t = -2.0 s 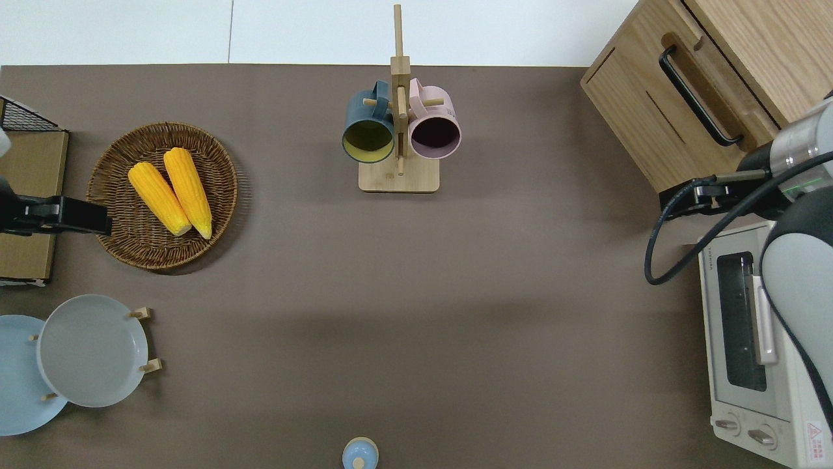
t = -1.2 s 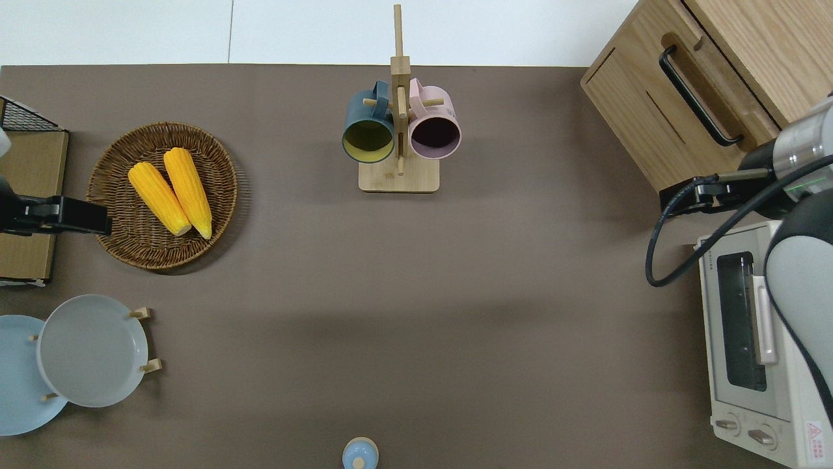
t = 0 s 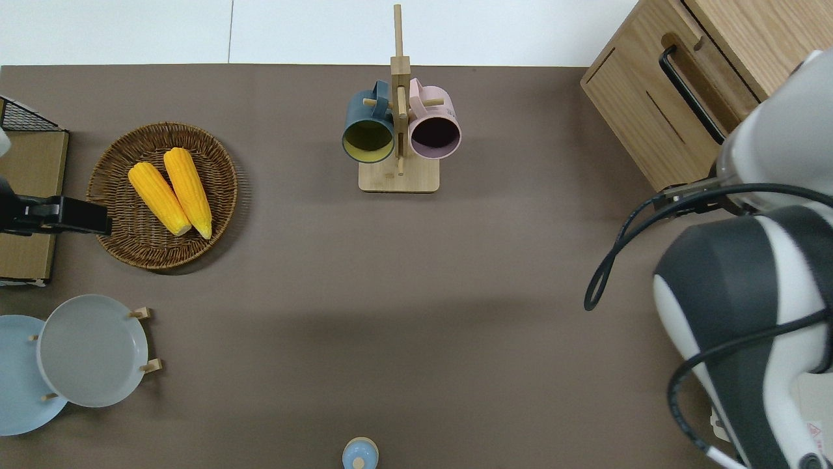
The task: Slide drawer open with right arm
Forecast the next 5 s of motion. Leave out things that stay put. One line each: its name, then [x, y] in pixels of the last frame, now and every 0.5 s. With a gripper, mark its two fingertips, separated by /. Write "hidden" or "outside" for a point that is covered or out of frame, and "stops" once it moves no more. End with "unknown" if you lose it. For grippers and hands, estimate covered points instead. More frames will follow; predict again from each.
wooden drawer with black handle: [780, 52] [780, 52] [780, 52] [780, 52] [780, 52] [780, 52] [780, 52] [778, 53] [777, 54] [752, 69] [734, 80]
small green carton: hidden hidden hidden hidden hidden hidden hidden hidden hidden [736, 99] [718, 109]
right gripper: [703, 190]/[705, 205] [766, 123]/[758, 136] [752, 104]/[741, 117] [732, 89]/[719, 102] [712, 73]/[696, 87] [712, 72]/[696, 87] [709, 78]/[696, 91] [703, 85]/[694, 95] [696, 90]/[692, 97] [669, 108]/[666, 114] [651, 118]/[648, 125]

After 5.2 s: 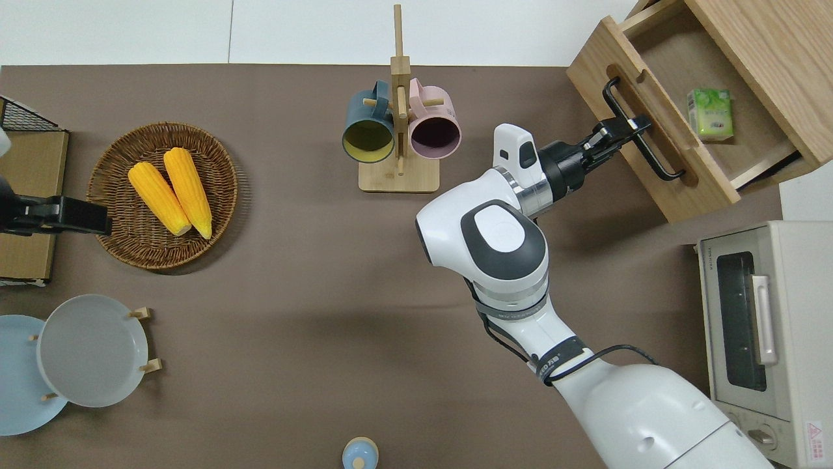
wooden drawer with black handle: [726, 85] [696, 104] [666, 124] [642, 139] stops
small green carton: [711, 113] [682, 132] [653, 152] [630, 167] [630, 167] [630, 167] [630, 167] [630, 167] [630, 167] hidden hidden
right gripper: [644, 122]/[642, 129] [613, 143]/[611, 150] [582, 164]/[579, 171] [557, 181]/[554, 188] [557, 181]/[554, 188] [552, 185]/[549, 192] [546, 197]/[540, 204] [550, 205]/[543, 212] [564, 205]/[556, 216] [588, 208]/[585, 220] [617, 199]/[617, 214]

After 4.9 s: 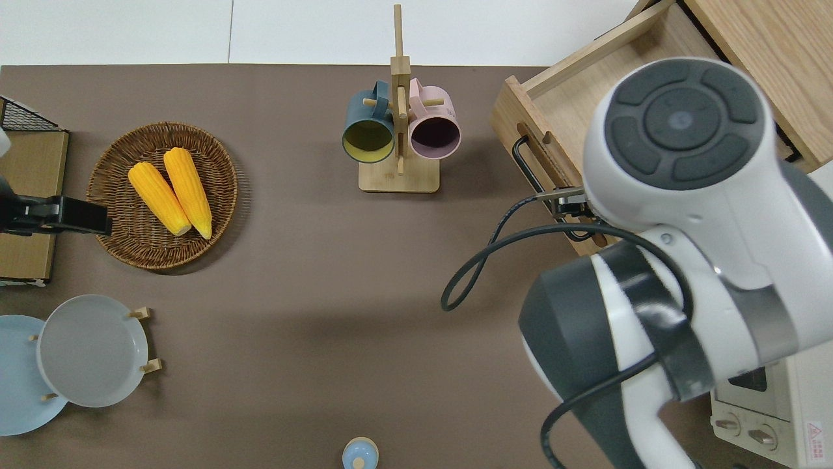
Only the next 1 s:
right gripper: [612, 202]/[612, 216] [651, 182]/[654, 199] [675, 180]/[678, 197]

